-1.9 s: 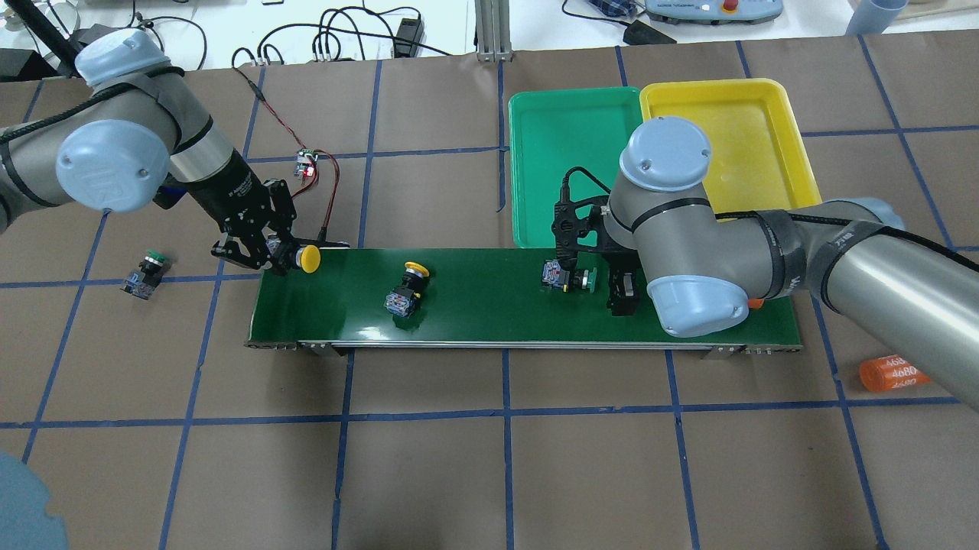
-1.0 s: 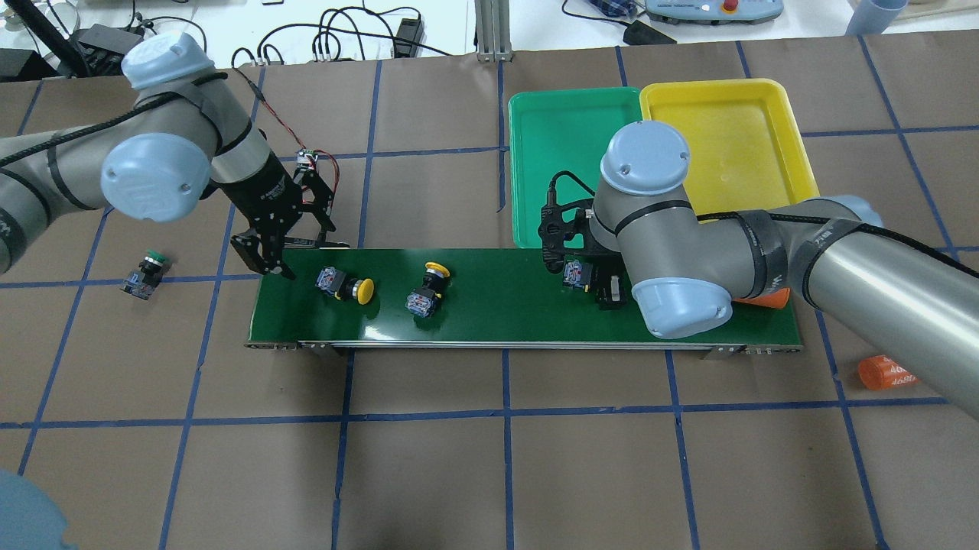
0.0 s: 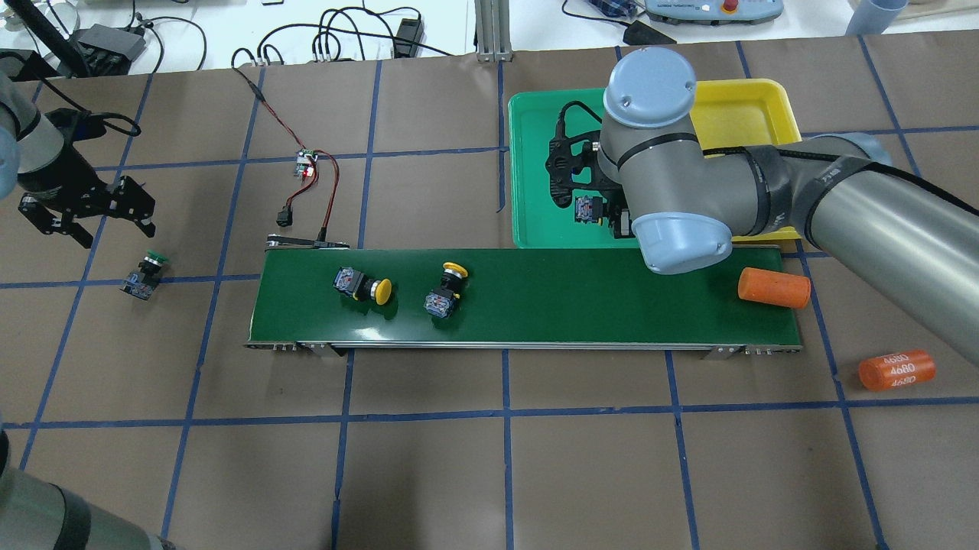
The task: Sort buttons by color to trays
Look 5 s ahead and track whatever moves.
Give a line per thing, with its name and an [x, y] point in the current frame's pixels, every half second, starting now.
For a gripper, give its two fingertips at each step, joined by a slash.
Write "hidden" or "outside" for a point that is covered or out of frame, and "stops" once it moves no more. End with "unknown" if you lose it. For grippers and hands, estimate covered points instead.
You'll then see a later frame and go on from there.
yellow push button: [363, 286] [372, 286] [383, 286] [393, 286] [408, 286] [419, 286] [429, 286] [440, 286] [452, 286] [464, 286] [475, 286]
yellow push button: [447, 290] [455, 290] [466, 290] [477, 290] [492, 290] [503, 290] [514, 290] [525, 290] [536, 290] [548, 290] [560, 290]
green push button: [600, 211] [607, 180] [614, 175] stops
green push button: [145, 275] [145, 275] [145, 275] [145, 275] [177, 227] [250, 231] [304, 258] [318, 270] [331, 281] [341, 281] [352, 281]
plain orange cylinder: [774, 287] [788, 291] [822, 309] [842, 337] [847, 335] stops
robot's left gripper: [85, 245]/[140, 242] [97, 265]/[141, 272] [115, 275]/[150, 282] [130, 275]/[147, 279] [159, 231]/[174, 237] [248, 229]/[262, 241] [298, 257]/[309, 272] [311, 271]/[321, 288] [304, 258]/[324, 289] [261, 174]/[308, 206] [236, 159]/[301, 167]
robot's right gripper: [618, 212]/[617, 193] [622, 183]/[623, 165] [622, 201]/[622, 154] [644, 240]/[637, 188] [657, 290]/[646, 236] [650, 281]/[662, 228] [641, 261]/[685, 224] [623, 263]/[680, 249] [611, 253]/[671, 247] stops

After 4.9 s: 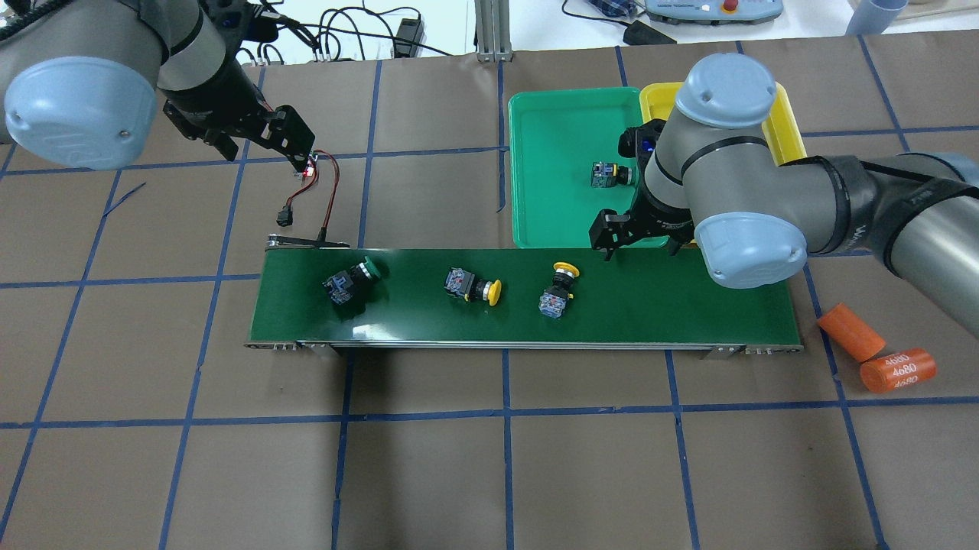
yellow push button: [474, 286] [485, 286] [496, 286] [504, 286] [518, 286] [531, 286] [543, 286] [554, 286] [566, 286] [576, 286] [587, 286]
yellow push button: [558, 290] [570, 290] [582, 290] [589, 290] [603, 290] [616, 289] [627, 282] [645, 240] [704, 174] [752, 162] [784, 172]
green push button: [350, 281] [362, 281] [374, 281] [381, 281] [395, 281] [409, 281] [420, 281] [431, 281] [444, 281] [453, 281] [464, 281]
robot's left gripper: [238, 156]/[302, 166] [218, 161]/[288, 158] [220, 155]/[290, 151] [218, 150]/[289, 145] [214, 149]/[286, 141] [210, 146]/[283, 139] [211, 149]/[284, 142] [212, 149]/[284, 141] [209, 138]/[282, 129] stops
robot's right gripper: [608, 253]/[668, 249] [608, 252]/[668, 249] [604, 253]/[664, 254] [598, 258]/[657, 262] [596, 264]/[654, 268] [602, 272]/[646, 274] [611, 272]/[635, 273] [626, 230]/[647, 230] [687, 165]/[708, 164] [750, 150]/[769, 146] [773, 170]/[791, 167]

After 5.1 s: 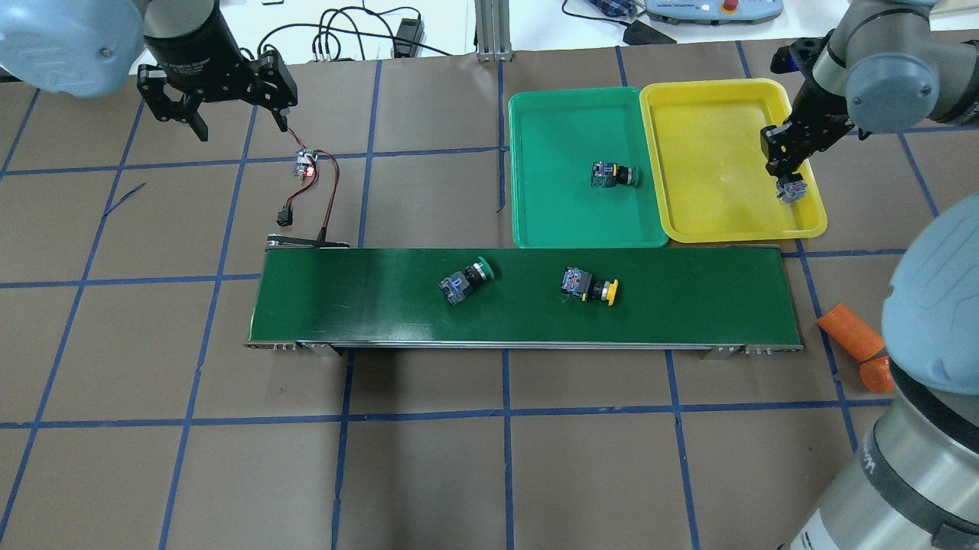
yellow push button: [589, 286] [601, 286] [613, 286] [626, 286] [639, 286] [651, 286] [662, 285] [666, 276] [669, 250] [717, 199] [753, 181]
green push button: [467, 281] [478, 281] [489, 281] [501, 281] [515, 281] [526, 281] [538, 281] [549, 281] [560, 281] [571, 281] [580, 281]
robot's right gripper: [774, 171]/[792, 168] [762, 166]/[811, 158] [720, 201]/[777, 189] [701, 288]/[756, 269] [706, 319]/[742, 287] [705, 312]/[727, 267] [683, 301]/[701, 254] [669, 292]/[683, 254] [674, 269]/[681, 250] [718, 212]/[728, 195] [761, 192]/[775, 180]

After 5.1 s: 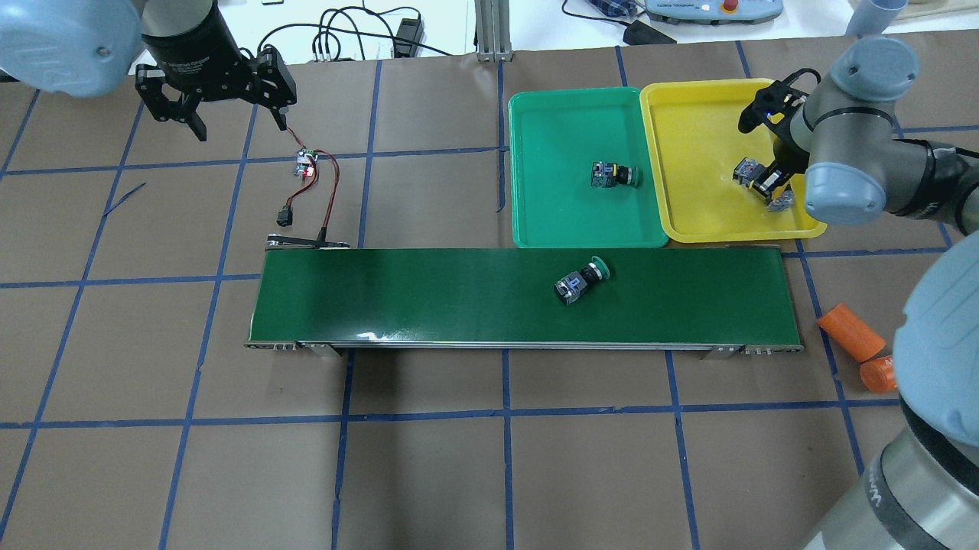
green push button: [581, 281] [594, 281] [606, 281] [618, 281] [630, 281] [642, 281] [653, 281] [665, 280] [671, 269] [676, 252] [656, 202]
robot's right gripper: [762, 192]/[776, 180] [759, 196]/[796, 164] [756, 231]/[791, 191] [744, 289]/[758, 237] [715, 297]/[715, 242] [697, 296]/[693, 241] [694, 301]/[690, 247] [681, 305]/[675, 251] [681, 304]/[675, 257] [691, 278]/[688, 258] [670, 213]/[668, 193]

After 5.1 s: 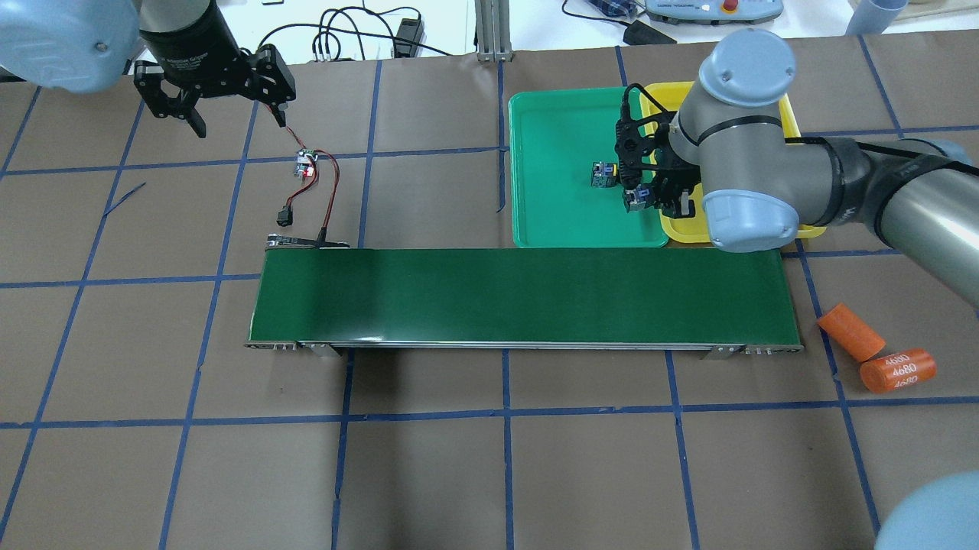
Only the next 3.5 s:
green push button: [650, 191] [611, 215] [612, 231] stops
robot's left gripper: [207, 131]/[280, 122] [208, 132]/[280, 122] [208, 131]/[280, 121] [208, 129]/[281, 119] [202, 115]/[276, 104] stops
robot's right gripper: [662, 205]/[660, 186] [626, 208]/[624, 184] [628, 205]/[627, 155] [636, 164]/[644, 105] [657, 150]/[673, 84] [646, 163]/[702, 120] [641, 172]/[717, 161] [641, 174]/[720, 173]

